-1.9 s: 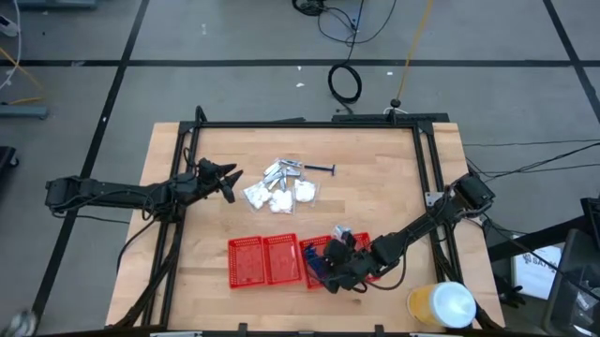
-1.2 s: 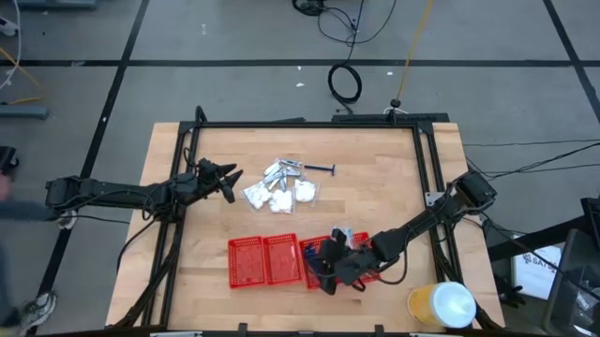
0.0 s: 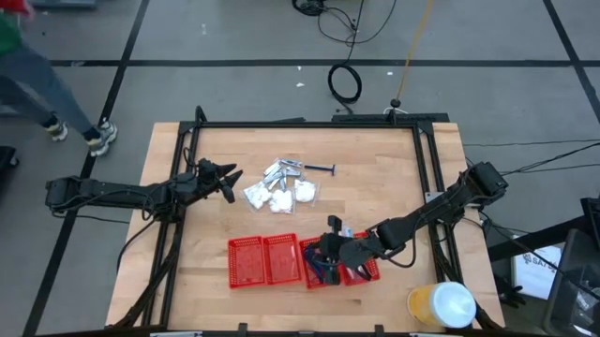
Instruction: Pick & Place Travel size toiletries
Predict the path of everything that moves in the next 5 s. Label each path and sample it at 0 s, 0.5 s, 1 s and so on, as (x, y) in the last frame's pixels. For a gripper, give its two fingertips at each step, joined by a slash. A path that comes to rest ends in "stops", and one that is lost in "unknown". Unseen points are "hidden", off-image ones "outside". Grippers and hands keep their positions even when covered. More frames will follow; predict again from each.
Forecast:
robot's right gripper: (307, 253)/(308, 248) (307, 253)/(308, 248) (307, 253)/(308, 248) (306, 253)/(307, 248) (305, 253)/(305, 248) (305, 253)/(305, 248) (305, 253)/(305, 248) (305, 252)/(305, 248) (304, 251)/(305, 247) (314, 222)/(315, 218) (312, 175)/(314, 171)

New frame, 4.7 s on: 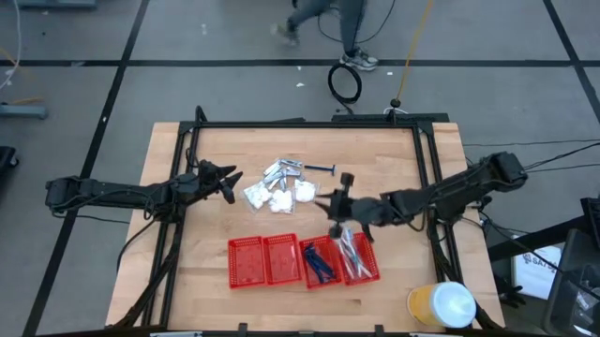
blue disposable razor: (321, 168) (321, 168) (321, 168) (321, 168) (320, 167) (319, 166) (317, 232) (313, 255) (316, 258) stops
robot's left gripper: (238, 166)/(244, 172) (238, 166)/(244, 172) (238, 167)/(244, 174) (238, 167)/(243, 174) (238, 168)/(243, 175) (238, 168)/(243, 175) (238, 168)/(243, 174) (238, 167)/(244, 173) (242, 173)/(247, 179) (242, 173)/(247, 179) (243, 179)/(247, 185)
robot's right gripper: (314, 202)/(315, 198) (311, 164)/(313, 158) (316, 172)/(319, 161) (320, 177)/(322, 169) (324, 175)/(324, 174) (319, 166)/(320, 165) (313, 226)/(313, 224) (313, 262)/(313, 261) (312, 265)/(315, 261) (308, 268)/(311, 255) (331, 222)/(335, 212)

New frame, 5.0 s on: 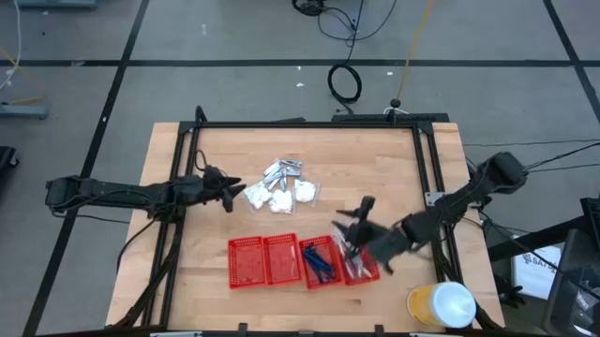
bag of cotton balls: (257, 195) (257, 195) (257, 195) (256, 195) (252, 195) (248, 239) (248, 254) stops
robot's left gripper: (243, 179)/(247, 185) (251, 182)/(256, 189) (263, 189)/(268, 197) (263, 194)/(264, 196) (256, 194)/(256, 194) (251, 244)/(251, 244) (250, 249)/(252, 254) (249, 246)/(253, 257) (264, 194)/(268, 201) (268, 189)/(274, 194) (270, 193)/(275, 197)
robot's right gripper: (331, 222)/(335, 212) (348, 198)/(349, 189) (352, 199)/(353, 189) (352, 198)/(352, 189) (352, 197)/(352, 188) (352, 197)/(352, 188) (352, 197)/(352, 188) stops

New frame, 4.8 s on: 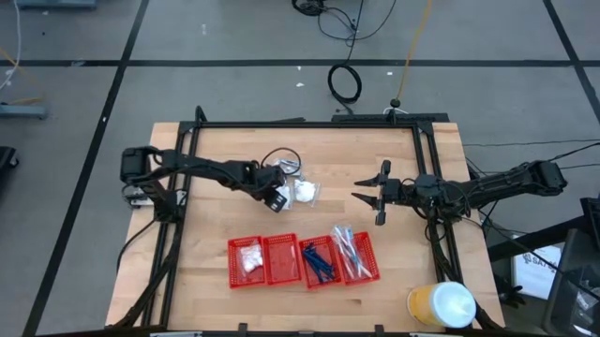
bag of cotton balls: (279, 197) (277, 191) (266, 206) (250, 245) (248, 264) stops
robot's left gripper: (270, 193)/(276, 198) (273, 192)/(273, 192) (260, 203)/(260, 204) (242, 244)/(242, 244) (243, 271)/(243, 272) (246, 263)/(247, 265) (239, 268)/(242, 273) (255, 212)/(258, 217) (295, 185)/(298, 194) (299, 182)/(306, 195) (297, 187)/(302, 196)

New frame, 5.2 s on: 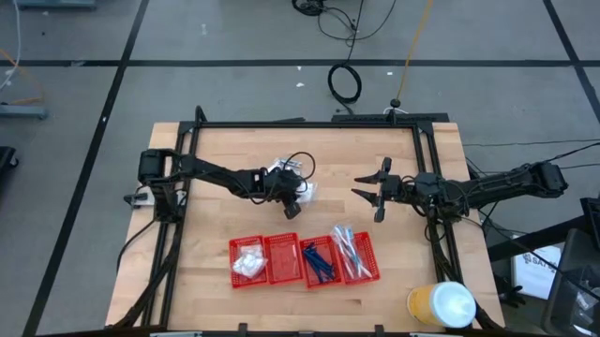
bag of cotton balls: (302, 192) (275, 216) (247, 260) (256, 275) stops
robot's left gripper: (299, 191)/(301, 195) (272, 215)/(272, 215) (245, 258)/(245, 258) (248, 261)/(248, 261) (244, 249)/(248, 255) (244, 250)/(248, 261) (250, 233)/(253, 245) (258, 178)/(266, 188) (269, 152)/(276, 160) (269, 160)/(275, 166) (263, 167)/(269, 173)

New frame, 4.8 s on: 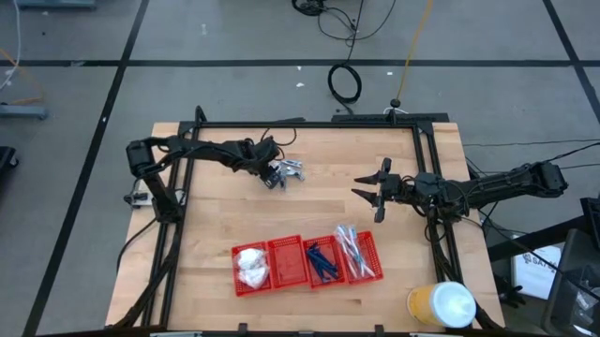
silver nail clipper: (272, 168) (273, 168) (269, 173) (274, 207) (287, 251) stops
robot's left gripper: (266, 166)/(271, 171) (262, 169)/(267, 174) (259, 164)/(260, 166) (276, 215)/(276, 217) (282, 253)/(281, 256) (282, 251)/(282, 255) (285, 245)/(283, 256) (274, 189)/(278, 199) (275, 172)/(279, 180) (275, 176)/(280, 183) (273, 182)/(277, 189)

